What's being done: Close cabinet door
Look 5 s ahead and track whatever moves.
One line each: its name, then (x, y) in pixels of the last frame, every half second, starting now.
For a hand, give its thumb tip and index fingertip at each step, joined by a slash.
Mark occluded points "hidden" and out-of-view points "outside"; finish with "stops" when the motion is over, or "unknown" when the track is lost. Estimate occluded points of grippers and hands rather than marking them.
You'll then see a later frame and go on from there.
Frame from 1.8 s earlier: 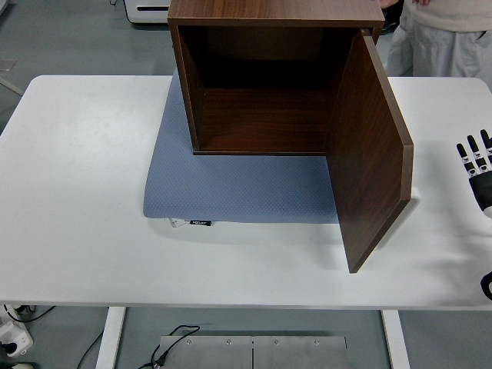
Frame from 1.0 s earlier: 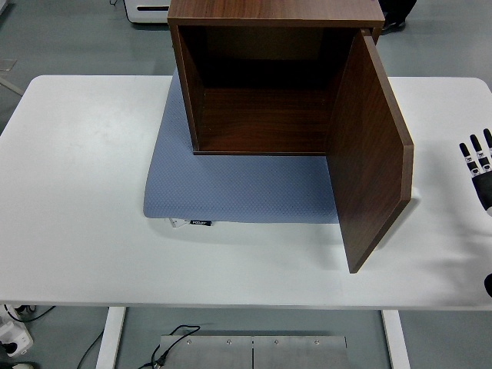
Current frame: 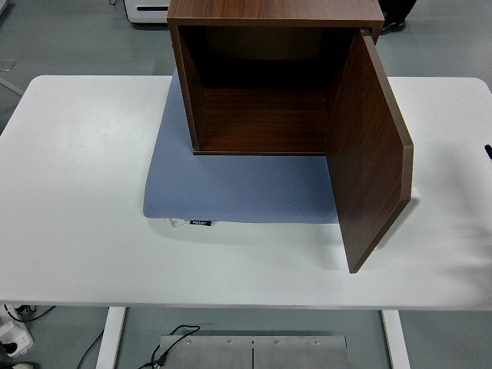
brown wooden cabinet door with white handle: (369, 151) (369, 151) (369, 151) (369, 151) (369, 151) (369, 151) (355, 150) (332, 147) (311, 140) (296, 133) (290, 128)
black and white five-fingered robot hand: outside outside outside outside (463, 196)/(463, 145) (437, 202)/(431, 145) (392, 212)/(384, 152) (355, 219)/(345, 158) (333, 215)/(319, 153) (322, 201)/(305, 140) (321, 186)/(303, 129)

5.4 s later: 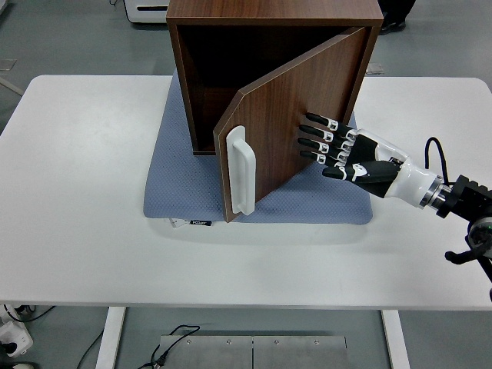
brown wooden cabinet door with white handle: (286, 123) (280, 117) (278, 114) (274, 105) (273, 96) (274, 88) stops
black and white five-fingered robot hand: (323, 172)/(307, 115) (302, 185)/(285, 126) (280, 194)/(260, 136) (270, 164)/(251, 112) (275, 126)/(262, 85) (288, 99)/(279, 68) (306, 102)/(299, 74) (301, 125)/(289, 79) (341, 157)/(332, 107) (420, 139)/(417, 102) (454, 124)/(456, 97)

